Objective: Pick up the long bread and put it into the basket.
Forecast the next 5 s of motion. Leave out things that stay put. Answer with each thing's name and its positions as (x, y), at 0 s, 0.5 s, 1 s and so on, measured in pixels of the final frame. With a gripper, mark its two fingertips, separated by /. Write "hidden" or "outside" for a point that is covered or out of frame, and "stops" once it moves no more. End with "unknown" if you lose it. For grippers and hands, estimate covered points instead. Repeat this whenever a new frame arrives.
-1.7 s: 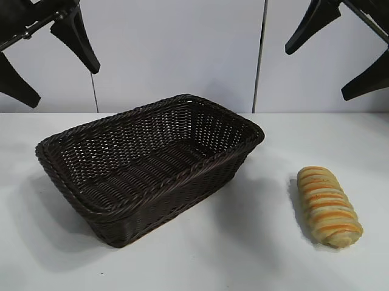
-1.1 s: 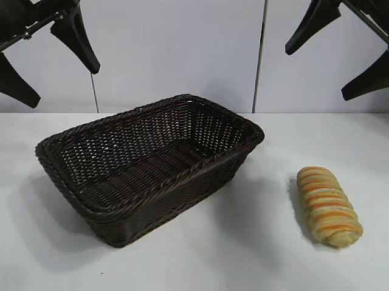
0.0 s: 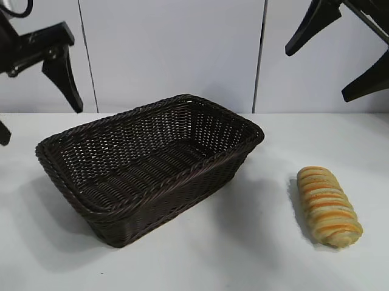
dark wicker basket: (149, 168) (149, 168) (158, 161) (173, 148) (169, 153) (174, 173) (175, 177) stops
left gripper: (7, 142)/(80, 111) (29, 194)/(97, 161) (52, 201)/(100, 176) (75, 173)/(93, 165) (81, 149)/(95, 144) (90, 167)/(104, 163) (62, 110)/(109, 104) outside outside outside outside
right gripper: (288, 53)/(345, 98) (288, 55)/(345, 99) (289, 56)/(346, 100) (290, 58)/(348, 101) (290, 58)/(348, 101) (290, 58)/(348, 101) stops

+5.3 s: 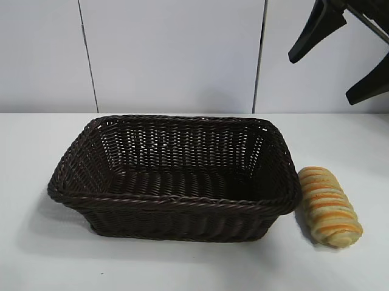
long striped bread: (328, 207) (328, 207) (328, 207) (328, 207) (328, 207) (319, 203) (326, 188) (338, 125) (310, 82) (214, 107) (195, 162)
right gripper: (291, 61)/(349, 102) (297, 70)/(355, 104) (328, 129)/(379, 153) (334, 168)/(388, 182) (326, 192)/(379, 202) (309, 196)/(348, 200) (320, 183)/(345, 183) (329, 120)/(357, 116) (301, 80)/(327, 72) (210, 112)/(226, 99) (192, 166)/(207, 153)

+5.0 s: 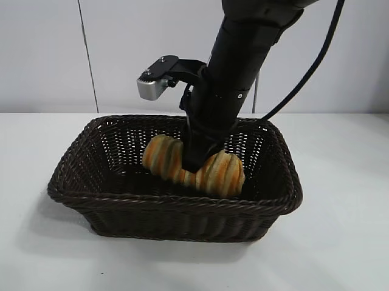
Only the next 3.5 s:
long striped bread: (193, 166) (185, 189) stops
right gripper: (191, 170)/(205, 158) (178, 138)/(192, 125) (245, 65)/(290, 55) (283, 24)/(345, 15) outside outside outside outside

